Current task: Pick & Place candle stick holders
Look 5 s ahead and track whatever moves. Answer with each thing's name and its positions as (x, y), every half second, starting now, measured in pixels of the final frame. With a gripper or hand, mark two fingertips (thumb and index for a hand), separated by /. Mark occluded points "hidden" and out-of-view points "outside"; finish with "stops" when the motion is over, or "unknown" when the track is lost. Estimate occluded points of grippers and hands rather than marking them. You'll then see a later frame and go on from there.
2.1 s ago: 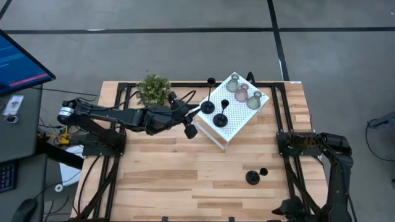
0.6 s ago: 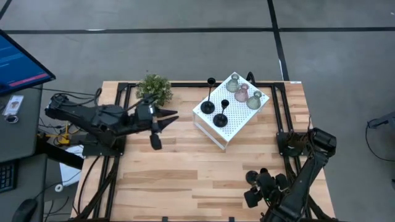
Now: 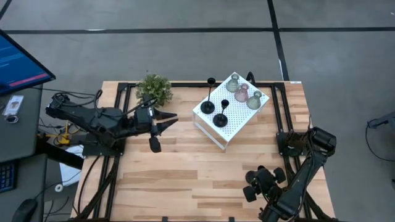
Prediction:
black candlestick holder: (254, 175) (252, 176) (253, 177) (253, 177) (254, 177) (254, 177) (251, 175) (247, 169) (243, 148) (239, 127) (236, 125)
robot's left gripper: (177, 115)/(178, 119) (177, 113)/(178, 118) (177, 114)/(177, 118) (176, 115)/(177, 119) (177, 117)/(178, 121) (174, 118)/(175, 122) (174, 117)/(175, 121) (173, 117)/(174, 121) (166, 110)/(166, 114) stops
robot's right gripper: (250, 177)/(256, 174) (253, 178)/(253, 178) (252, 179)/(253, 179) (261, 193)/(262, 192) (249, 191)/(257, 184) (250, 178)/(257, 173) (253, 175)/(253, 175) (246, 168)/(246, 167) (236, 132)/(236, 132) (237, 121)/(237, 121) (233, 119)/(233, 119)

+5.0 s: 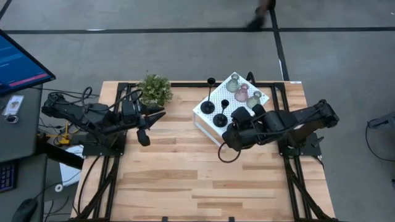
robot's right gripper: (233, 119)/(233, 119) (231, 118)/(231, 118) (227, 121)/(227, 121) (225, 119)/(225, 119) (224, 118)/(224, 118) (232, 113)/(232, 113) (241, 119)/(241, 118) (234, 116)/(234, 116) (231, 118)/(231, 118) (228, 118)/(228, 117) (227, 117)/(227, 117)

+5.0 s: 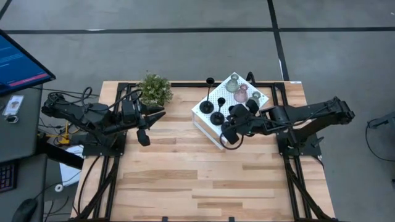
robot's left gripper: (164, 109)/(165, 112) (164, 109)/(165, 112) (164, 109)/(165, 112) (164, 109)/(165, 112) (164, 108)/(165, 112) (164, 108)/(165, 112) (151, 106)/(151, 107) (124, 105)/(124, 105) (117, 120)/(117, 120) (131, 124)/(131, 124) (127, 120)/(127, 121)
robot's right gripper: (227, 117)/(227, 117) (226, 115)/(226, 115) (226, 116)/(227, 114) (224, 120)/(230, 113) (226, 123)/(233, 112) (233, 124)/(239, 113) (242, 128)/(247, 115) (266, 119)/(266, 116) (280, 131)/(280, 131) (268, 128)/(268, 128) (258, 134)/(258, 134)

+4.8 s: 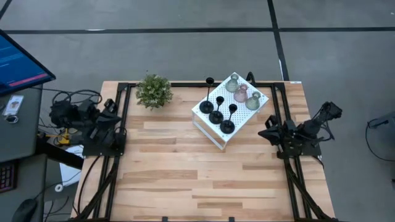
robot's left gripper: (124, 120)/(124, 120) (137, 127)/(137, 127) (150, 135)/(150, 136) (151, 144)/(151, 145) (150, 151)/(150, 151) (152, 149)/(152, 150) (153, 150)/(153, 151) (152, 149)/(152, 149) (150, 147)/(150, 148) (152, 148)/(151, 148) (153, 149)/(153, 150)
robot's right gripper: (260, 132)/(260, 132) (253, 140)/(253, 140) stops

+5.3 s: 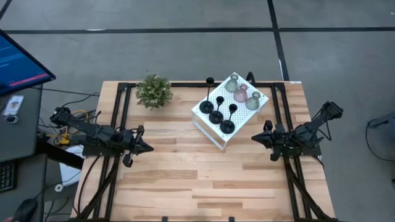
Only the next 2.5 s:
human hand: (5, 221)/(12, 218) (11, 221)/(20, 215) (12, 221)/(22, 214) (11, 220)/(22, 212) (9, 220)/(21, 209) (8, 220)/(19, 207)

